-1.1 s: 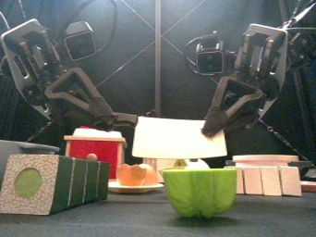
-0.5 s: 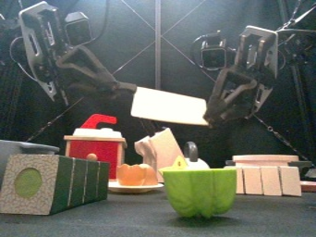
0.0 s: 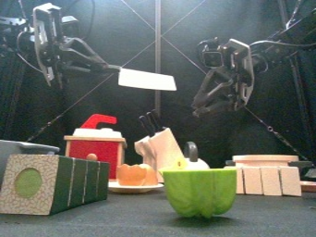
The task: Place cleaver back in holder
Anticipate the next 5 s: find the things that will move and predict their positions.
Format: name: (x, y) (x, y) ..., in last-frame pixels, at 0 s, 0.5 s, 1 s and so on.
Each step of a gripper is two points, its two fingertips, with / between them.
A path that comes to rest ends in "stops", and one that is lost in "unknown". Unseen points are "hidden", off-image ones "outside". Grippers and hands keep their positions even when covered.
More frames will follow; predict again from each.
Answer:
white cleaver with black handle: (140, 78) (125, 95) (118, 106) (122, 109) (124, 114) (124, 117) (123, 118) (123, 120) (129, 123) (133, 125) (141, 134)
left gripper: (109, 66)/(107, 71) (102, 81)/(99, 85) (99, 90)/(96, 94) (106, 92)/(102, 96) (109, 96)/(105, 99) (109, 99)/(105, 102) (109, 99)/(105, 103) (109, 101)/(105, 104) (116, 105)/(111, 109) (125, 105)/(121, 109) (136, 114)/(131, 117)
right gripper: (193, 106)/(195, 115) (188, 123)/(192, 128) (183, 134)/(189, 138) (181, 138)/(185, 140) (182, 146)/(185, 149) (184, 155)/(187, 158) (184, 158)/(188, 160) stops

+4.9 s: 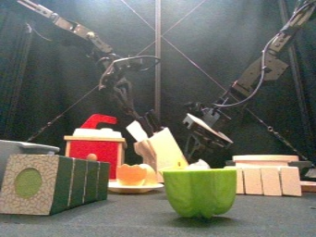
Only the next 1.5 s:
white cleaver with black handle: (139, 132) (149, 142) (151, 143) (151, 143)
left gripper: (134, 113)/(129, 116) (144, 117)/(138, 121) (147, 111)/(136, 120) (142, 104)/(132, 113)

